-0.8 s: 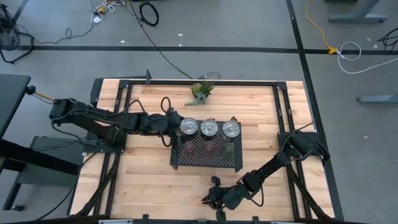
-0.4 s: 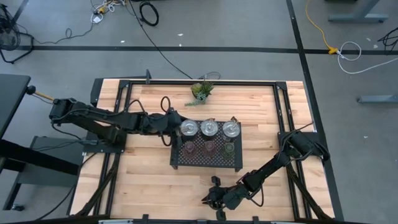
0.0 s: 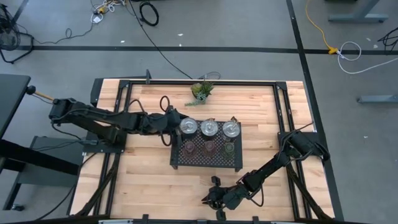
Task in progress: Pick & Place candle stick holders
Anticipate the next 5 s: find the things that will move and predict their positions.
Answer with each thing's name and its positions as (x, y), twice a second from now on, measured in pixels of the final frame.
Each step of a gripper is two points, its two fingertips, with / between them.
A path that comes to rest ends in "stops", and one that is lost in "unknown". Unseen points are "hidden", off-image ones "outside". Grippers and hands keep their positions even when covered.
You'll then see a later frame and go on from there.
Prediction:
robot's left gripper: (190, 117)/(195, 133) (186, 112)/(190, 129) (169, 128)/(167, 147) (153, 126)/(153, 145) (152, 124)/(153, 142) (155, 118)/(156, 135) (155, 112)/(154, 128) (157, 117)/(154, 133) (158, 116)/(156, 130) (158, 116)/(156, 130) (155, 125)/(147, 141)
robot's right gripper: (202, 204)/(202, 202) (202, 204)/(201, 202) (216, 196)/(216, 194) (256, 166)/(256, 163) (261, 143)/(261, 141) (252, 138)/(252, 138) (243, 123)/(243, 123) (242, 123)/(242, 123) (242, 122)/(242, 122) (243, 123)/(243, 123) (259, 114)/(259, 114)

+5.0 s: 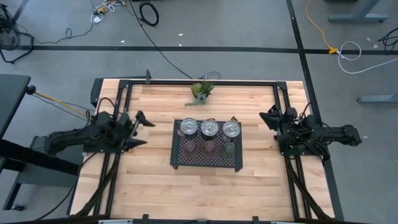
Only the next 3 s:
robot's left gripper: (155, 125)/(147, 141) (153, 138)/(141, 154) (153, 139)/(141, 154) (155, 139)/(146, 155) stops

